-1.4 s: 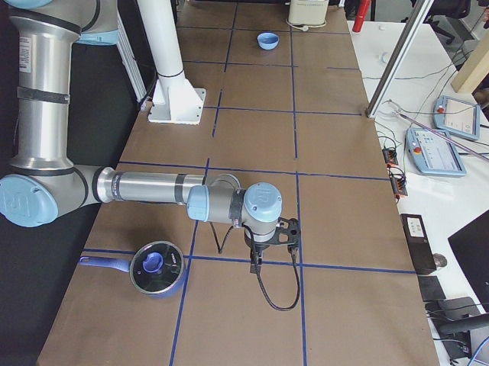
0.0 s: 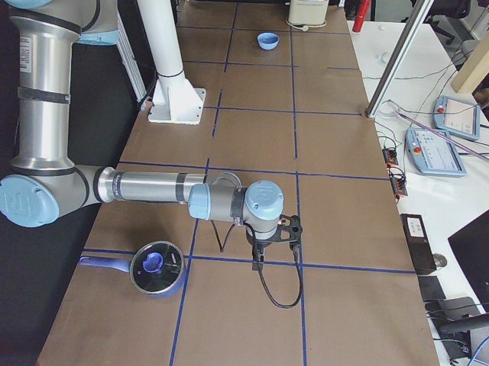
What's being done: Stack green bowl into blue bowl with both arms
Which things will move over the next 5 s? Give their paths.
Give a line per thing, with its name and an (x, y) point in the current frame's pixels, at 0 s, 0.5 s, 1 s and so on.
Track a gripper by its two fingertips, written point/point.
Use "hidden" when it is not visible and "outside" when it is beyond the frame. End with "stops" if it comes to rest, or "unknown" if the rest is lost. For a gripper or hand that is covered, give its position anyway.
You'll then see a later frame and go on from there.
blue bowl: (268, 41) (268, 41) (268, 41) (268, 41) (269, 41) (272, 39) (275, 42) (273, 64) (270, 87) (269, 103) (269, 104)
robot's left gripper: outside/(267, 2) (269, 11)/(270, 16) (267, 27)/(267, 32) (265, 34)/(265, 40) (264, 40)/(264, 41) (264, 39)/(264, 39) (273, 41)/(273, 41) (270, 79)/(270, 79) (264, 94)/(265, 94) (263, 94)/(265, 97) (266, 81)/(271, 88)
robot's right gripper: (259, 236)/(257, 264) (261, 233)/(260, 260) (262, 231)/(261, 259) (262, 231)/(261, 258) (263, 230)/(262, 258) (263, 229)/(262, 256) (264, 227)/(264, 254) (266, 225)/(266, 252) (266, 225)/(266, 253) (266, 225)/(267, 252) (267, 221)/(267, 248)

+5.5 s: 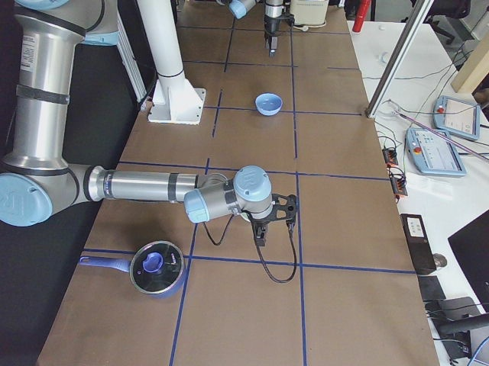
green bowl: (256, 207) (256, 207) (256, 207) (256, 208) (259, 200) (273, 164) (286, 128) (283, 113) (277, 100) (272, 88) (270, 93)
robot's left gripper: (266, 53)/(270, 60) (263, 30)/(265, 38) (261, 17)/(262, 25) (261, 15)/(261, 23) (261, 14)/(262, 23) (263, 10)/(263, 19) outside/(268, 8) outside/(276, 3) stops
robot's right gripper: (266, 214)/(263, 240) (258, 209)/(255, 232) (252, 213)/(249, 235) (251, 215)/(248, 232) (251, 220)/(250, 222) (262, 191)/(262, 192) (282, 143)/(282, 144) (282, 109)/(282, 110) (268, 96)/(268, 97) (270, 98)/(270, 98) (269, 100)/(269, 101)

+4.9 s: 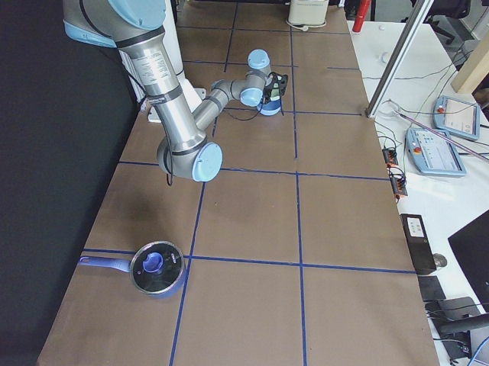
robot's right gripper: (269, 100)/(269, 101) (269, 101)/(268, 102) (271, 95)/(267, 106) (277, 95)/(271, 111) (282, 120)/(282, 136) (279, 163)/(283, 184) (272, 190)/(273, 213) (261, 220)/(262, 246) (258, 228)/(258, 255) (257, 231)/(257, 258) (256, 234)/(255, 262)

